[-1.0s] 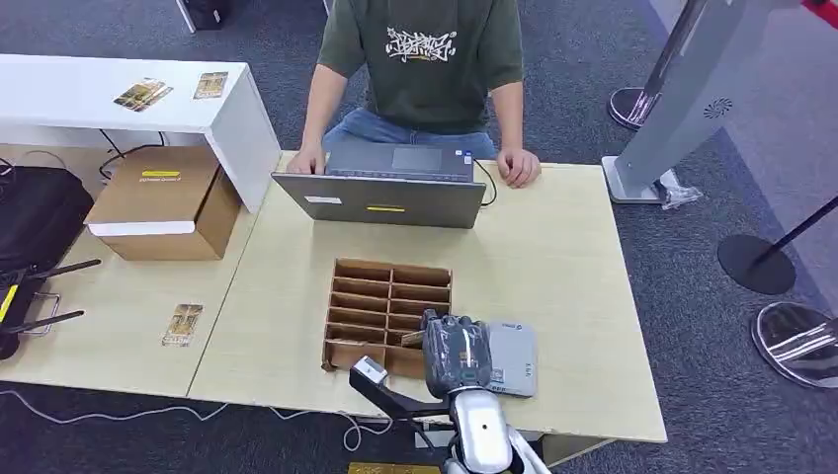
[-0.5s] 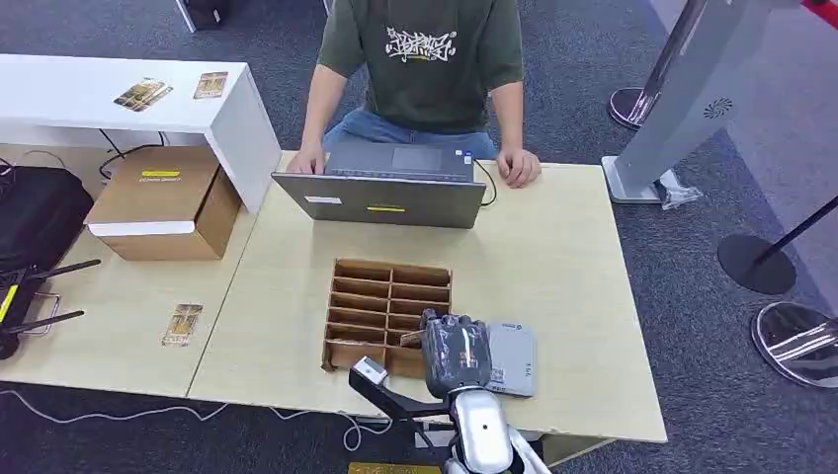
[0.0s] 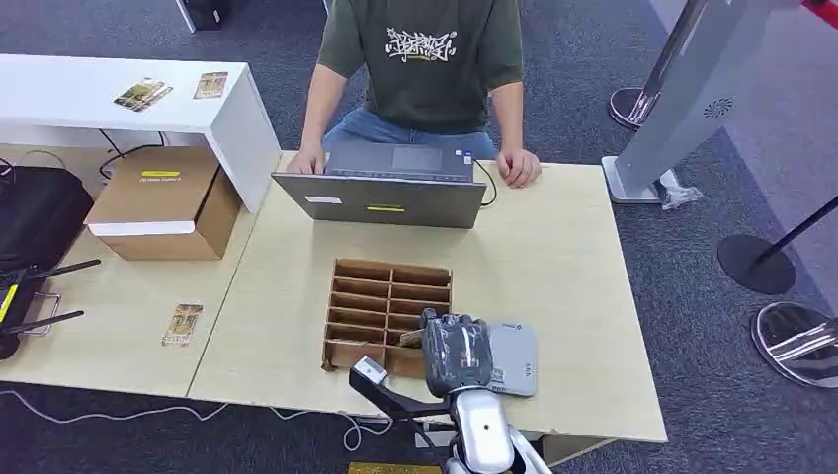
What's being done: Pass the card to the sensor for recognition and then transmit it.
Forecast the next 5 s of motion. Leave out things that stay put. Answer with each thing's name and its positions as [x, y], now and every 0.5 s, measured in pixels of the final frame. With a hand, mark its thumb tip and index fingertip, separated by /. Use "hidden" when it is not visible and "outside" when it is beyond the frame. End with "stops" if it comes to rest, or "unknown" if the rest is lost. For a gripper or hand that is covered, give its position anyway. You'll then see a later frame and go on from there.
thin gold card: [420, 336] [421, 334] [422, 334] [425, 347] [426, 355] [427, 357] [428, 351] [431, 329] [421, 263] [410, 198] [405, 141]
robot hand: [431, 338]/[428, 321] [433, 336]/[431, 320] [433, 335]/[432, 319] [444, 354]/[445, 338] [447, 362]/[449, 347] [449, 362]/[451, 347] [455, 350]/[456, 335] [459, 329]/[460, 313] [449, 262]/[451, 248] [440, 196]/[443, 183] [432, 141]/[433, 125]
human hand on the left: [321, 172]/[306, 181] [321, 172]/[307, 181] [322, 172]/[308, 181] [323, 172]/[310, 181] [323, 172]/[310, 181] [323, 172]/[310, 181] [323, 172]/[310, 181] [327, 167]/[316, 178] [347, 144]/[345, 165] [367, 120]/[373, 152] [387, 129]/[381, 149]

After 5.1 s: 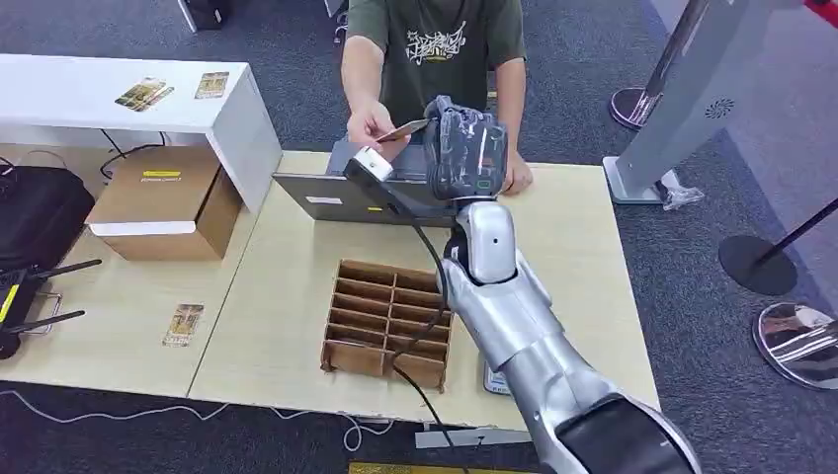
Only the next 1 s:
thin gold card: [405, 130] [395, 109] [378, 103]
robot hand: [431, 130]/[431, 114] [422, 123]/[422, 102] [414, 130]/[427, 69]
human hand on the left: [392, 131]/[382, 148] [377, 105]/[397, 115] [360, 96]/[382, 110]

